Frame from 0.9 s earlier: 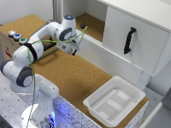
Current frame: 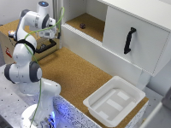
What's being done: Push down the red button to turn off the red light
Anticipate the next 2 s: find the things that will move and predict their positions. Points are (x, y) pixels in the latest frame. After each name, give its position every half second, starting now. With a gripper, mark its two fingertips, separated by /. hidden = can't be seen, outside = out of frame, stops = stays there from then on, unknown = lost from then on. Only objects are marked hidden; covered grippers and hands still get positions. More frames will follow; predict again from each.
gripper: (49, 35)/(38, 34) (36, 29)/(25, 30) (27, 25)/(17, 26) (18, 24)/(9, 26) (15, 24)/(7, 28)

